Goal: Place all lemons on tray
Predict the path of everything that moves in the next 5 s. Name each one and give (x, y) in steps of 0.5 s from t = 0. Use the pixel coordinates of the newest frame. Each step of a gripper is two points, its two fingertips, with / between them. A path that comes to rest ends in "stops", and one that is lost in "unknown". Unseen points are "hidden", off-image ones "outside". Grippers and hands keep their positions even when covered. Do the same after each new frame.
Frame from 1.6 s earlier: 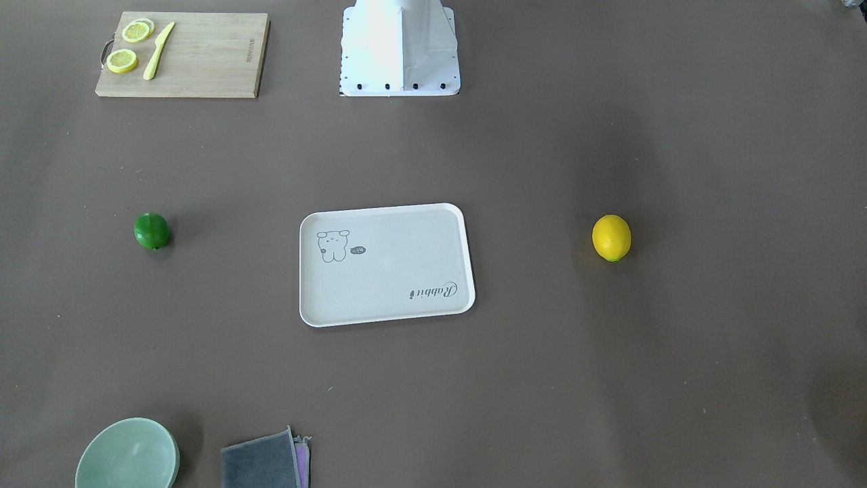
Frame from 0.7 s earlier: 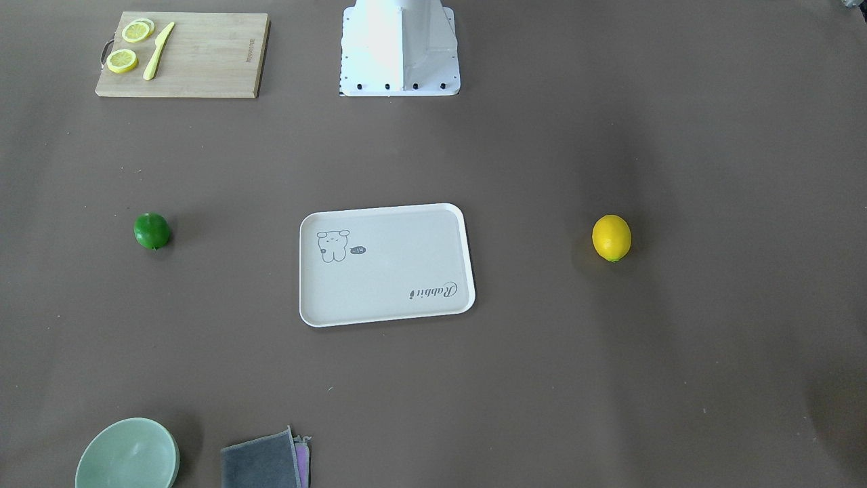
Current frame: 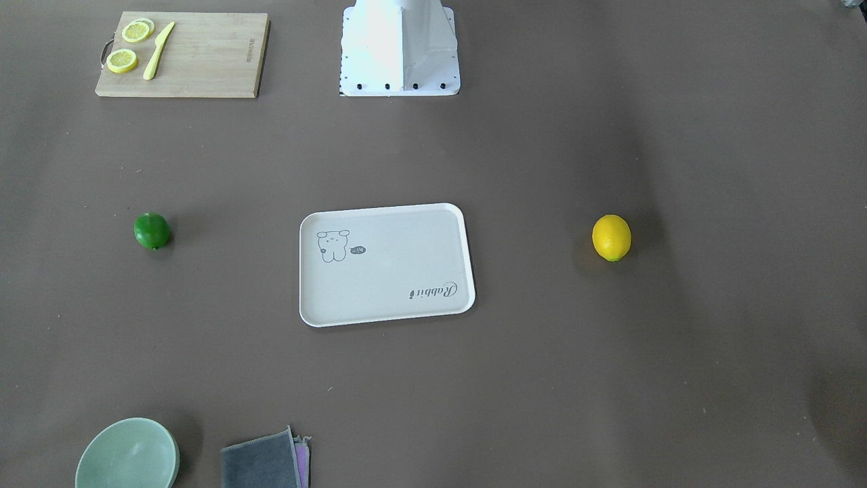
yellow lemon: (611, 237) (611, 237) (611, 237) (611, 237) (611, 237) (611, 237) (611, 237) (611, 237) (591, 237) (559, 242) (505, 254)
robot's left gripper: outside outside (818, 220)/(773, 214) (724, 235)/(678, 232) (654, 230)/(608, 228) (628, 224)/(584, 222) (630, 229)/(586, 225) (624, 241)/(580, 236) (611, 240)/(579, 236) (563, 241)/(532, 242) (507, 252)/(477, 258)
robot's right gripper: outside outside outside (28, 220)/outside (74, 227)/(25, 223) (81, 226)/(32, 222) stops

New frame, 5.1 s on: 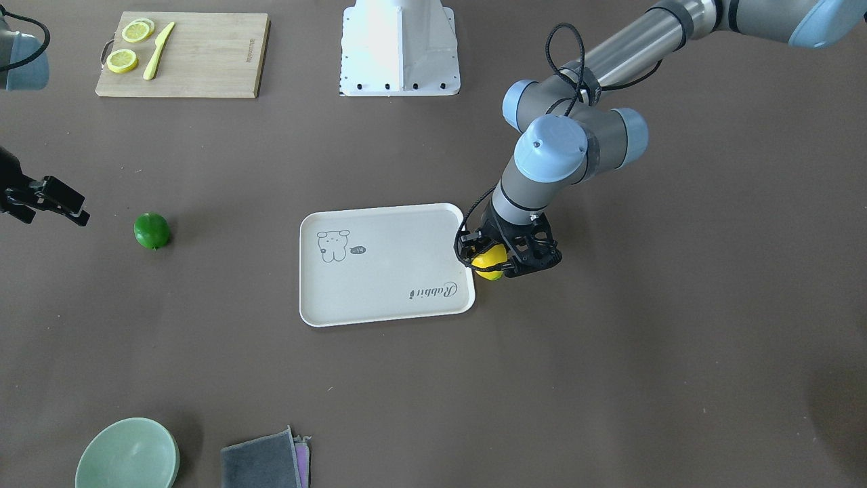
yellow lemon: (490, 258) (474, 256) (458, 255) stops
green lime: (152, 230) (152, 230) (152, 230) (152, 230) (152, 230) (152, 230) (152, 230) (152, 230) (166, 233) (186, 236) (212, 240)
robot's left gripper: (497, 255)/(466, 261) (467, 253)/(436, 261) (467, 245)/(424, 255) (500, 262)/(455, 272) (627, 287)/(580, 292) (710, 286)/(661, 281) (721, 285)/(672, 279) stops
robot's right gripper: (84, 222)/(34, 220) (85, 221)/(35, 219) (85, 222)/(35, 219) (86, 222)/(36, 220) (101, 220)/(51, 219) (168, 216)/(117, 223) (183, 212)/(133, 227) (170, 211)/(123, 227) (166, 218)/(125, 230) (180, 224)/(152, 231) (234, 231)/(207, 234)

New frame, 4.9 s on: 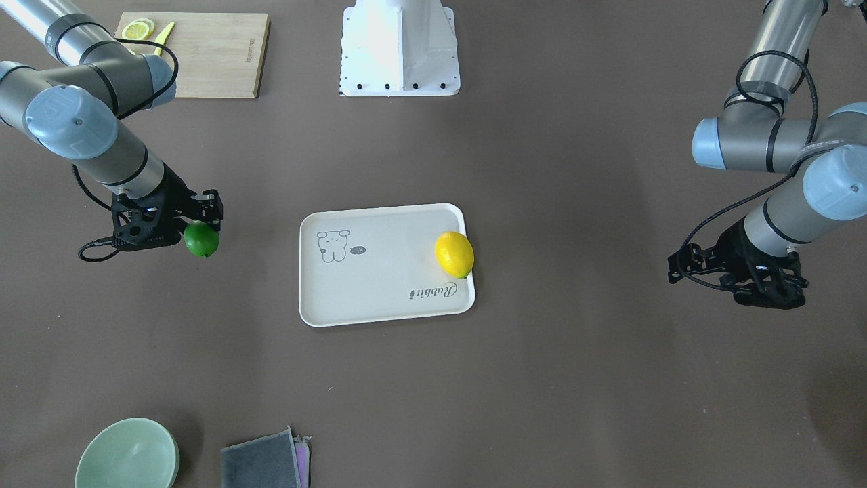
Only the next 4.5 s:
green lime: (201, 239) (244, 244) (287, 250) (317, 253) stops
robot's left gripper: (720, 285)/(672, 280) (719, 286)/(670, 280) (720, 287)/(671, 281) (722, 288)/(674, 282) (784, 293)/(734, 288) outside/(858, 270) outside outside outside outside
robot's right gripper: (214, 228)/(187, 233) (300, 240)/(274, 239) (328, 245)/(296, 242) (265, 268)/(218, 260) (82, 277)/(31, 277) outside outside outside outside outside

